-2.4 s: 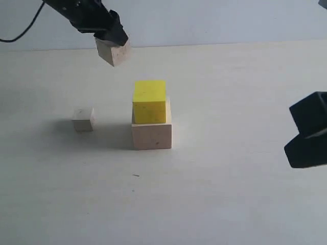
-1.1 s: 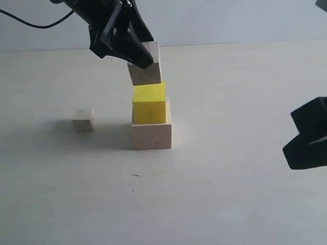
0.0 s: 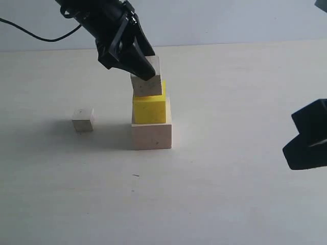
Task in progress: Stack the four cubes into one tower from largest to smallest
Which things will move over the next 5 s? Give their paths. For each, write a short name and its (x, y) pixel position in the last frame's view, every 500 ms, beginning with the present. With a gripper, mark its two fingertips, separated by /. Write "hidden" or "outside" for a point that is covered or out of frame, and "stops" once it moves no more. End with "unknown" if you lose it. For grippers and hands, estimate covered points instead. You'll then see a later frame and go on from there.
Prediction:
robot's left gripper: (153, 58)/(154, 78) (153, 58)/(153, 78) (153, 59)/(153, 78) (153, 62)/(154, 81) (153, 62)/(153, 81) (153, 62)/(153, 82) (153, 60)/(153, 84) (154, 45)/(155, 70) (110, 19)/(115, 37) (59, 19)/(60, 19) (66, 90)/(83, 91)
robot's right gripper: (286, 160)/(286, 160) (286, 161)/(286, 161) (285, 161)/(286, 161) (285, 162)/(285, 161) (285, 162)/(285, 161) (285, 162)/(285, 161) (285, 162)/(285, 161) (285, 162)/(285, 161) (284, 162)/(285, 162) (281, 157)/(281, 157) (277, 152)/(278, 152)

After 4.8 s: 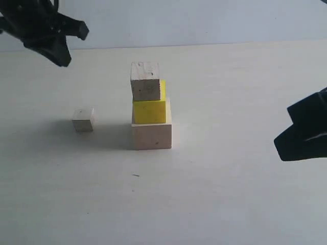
small wooden cube: (83, 120) (83, 120) (83, 120) (83, 120) (83, 120) (83, 120) (83, 120) (83, 120) (83, 120) (83, 120) (81, 88)
robot's left gripper: (64, 65)/(69, 65) (69, 109)/(89, 110) (65, 107)/(95, 107) (67, 104)/(97, 103) (63, 103)/(93, 102) (69, 115)/(98, 114) (70, 113)/(99, 112) (71, 118)/(100, 118) (73, 122)/(101, 122) (77, 122)/(98, 122) (77, 103)/(96, 105)

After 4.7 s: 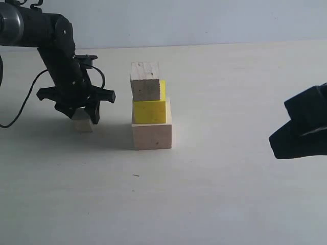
small wooden cube: (83, 120) (80, 66) (76, 12) (109, 23) (128, 11) (133, 15) (149, 35) (148, 45) (147, 49) (146, 53) (147, 56)
robot's left gripper: (77, 122)/(97, 122) (79, 66)/(97, 66) outside (123, 14)/(127, 20) outside/(147, 1) outside/(148, 14) (165, 23)/(168, 39) (162, 35)/(165, 50) (156, 41)/(160, 55) (157, 42)/(160, 56) (157, 44)/(160, 58)
robot's right gripper: (272, 150)/(272, 150) (271, 151)/(271, 151) (271, 151)/(271, 151) (270, 152)/(270, 152) (270, 153)/(270, 153) (270, 154)/(270, 153) (269, 155)/(269, 155) (273, 161)/(273, 161) (273, 163)/(274, 163) stops

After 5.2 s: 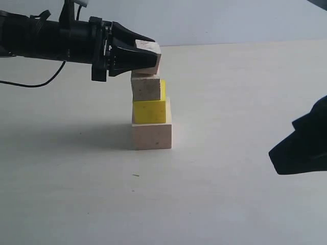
robot's left gripper: (158, 47)/(161, 61) (158, 47)/(161, 60) (158, 47)/(161, 61) (157, 51)/(161, 70) (157, 49)/(161, 67) (158, 45)/(162, 63) (158, 42)/(162, 59) (157, 38)/(162, 55) (157, 45)/(161, 62) (159, 46)/(163, 64) (159, 49)/(162, 65)

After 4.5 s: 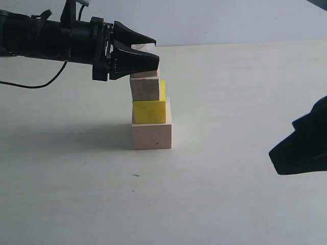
robot's left gripper: (159, 46)/(163, 64) (159, 49)/(162, 65) (159, 52)/(162, 69) (159, 54)/(161, 68) (159, 54)/(161, 68) (159, 50)/(162, 72) (156, 49)/(159, 71) (156, 50)/(159, 69) stops

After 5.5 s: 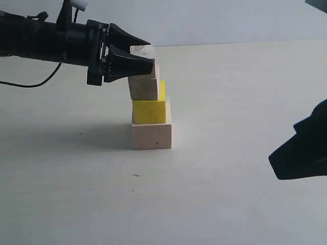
robot's left gripper: (154, 49)/(157, 68) (153, 41)/(157, 62) (149, 2)/(152, 22) outside (92, 37)/(92, 37) (107, 72)/(107, 72) (122, 83)/(122, 82) (122, 80)/(122, 80) (130, 84)/(130, 83) stops
robot's right gripper: (271, 170)/(272, 170) (271, 170)/(272, 170) (269, 166)/(269, 166) (260, 107)/(260, 107) (223, 81)/(223, 81) (214, 74)/(214, 74) (176, 86)/(176, 86) (167, 89)/(167, 89) (163, 93)/(163, 93) stops

